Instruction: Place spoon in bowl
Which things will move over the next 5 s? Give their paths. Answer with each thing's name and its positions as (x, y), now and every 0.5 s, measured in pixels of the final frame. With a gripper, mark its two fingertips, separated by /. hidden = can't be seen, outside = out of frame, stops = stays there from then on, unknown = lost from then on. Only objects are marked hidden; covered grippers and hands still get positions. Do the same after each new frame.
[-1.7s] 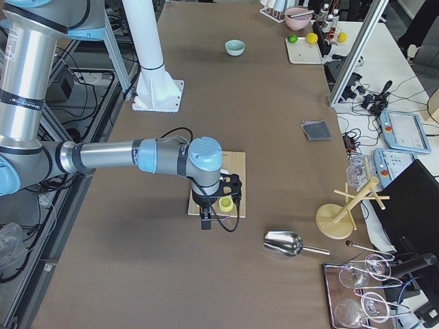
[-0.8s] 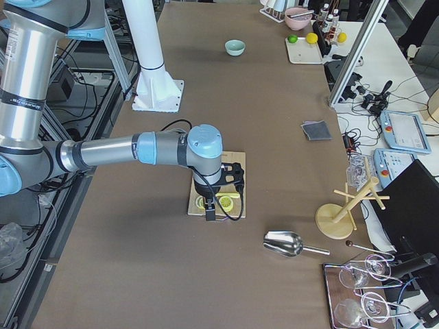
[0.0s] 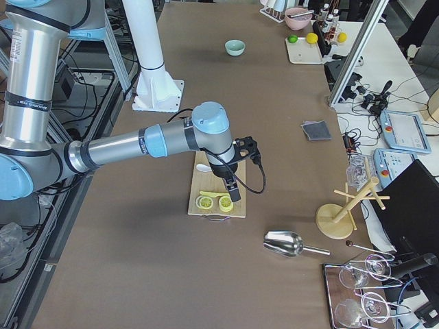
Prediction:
light green bowl: (235, 47) (235, 47) (235, 47) (235, 47) (235, 47) (236, 47) (236, 54) (236, 69) (237, 84) (237, 93) (236, 93)
robot's left gripper: outside outside (258, 1)/(253, 4) (249, 23)/(246, 26) (241, 39)/(238, 43) (239, 46)/(238, 47) (240, 48)/(240, 48) (244, 62)/(244, 62) (240, 84)/(240, 84) (239, 86)/(238, 89) (244, 67)/(242, 71)
robot's right gripper: (227, 179)/(236, 200) (232, 181)/(241, 202) (237, 183)/(243, 205) (239, 174)/(241, 194) (239, 171)/(240, 191) stops

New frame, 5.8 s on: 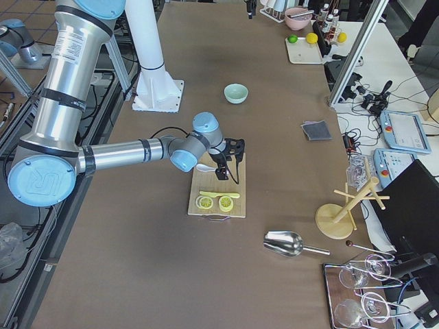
white spoon: (212, 169) (212, 169) (212, 169) (212, 169) (219, 151) (227, 131) (233, 110) (236, 94) (237, 95) stops
robot's right gripper: (230, 162)/(227, 179) (220, 162)/(217, 177) (216, 167)/(214, 174) (215, 168)/(214, 174) (216, 165)/(216, 168) (229, 142)/(229, 145) (236, 107)/(235, 109) (238, 92)/(237, 94) (241, 88)/(237, 93) (245, 82)/(238, 92) (249, 90)/(246, 101)

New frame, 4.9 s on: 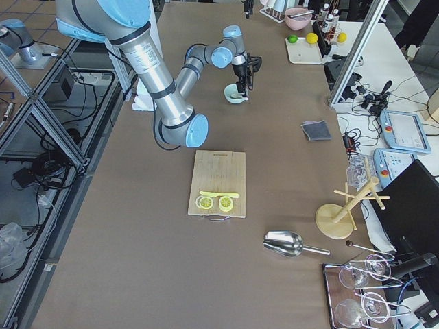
robot's left gripper: (252, 17)/(248, 20) (246, 14)/(243, 18) outside/(240, 2) outside stops
robot's right gripper: (249, 87)/(245, 98) (250, 98)/(248, 110) (250, 121)/(252, 134) (238, 164)/(242, 183) (223, 202)/(222, 225) (224, 205)/(224, 229) (222, 206)/(226, 229) stops

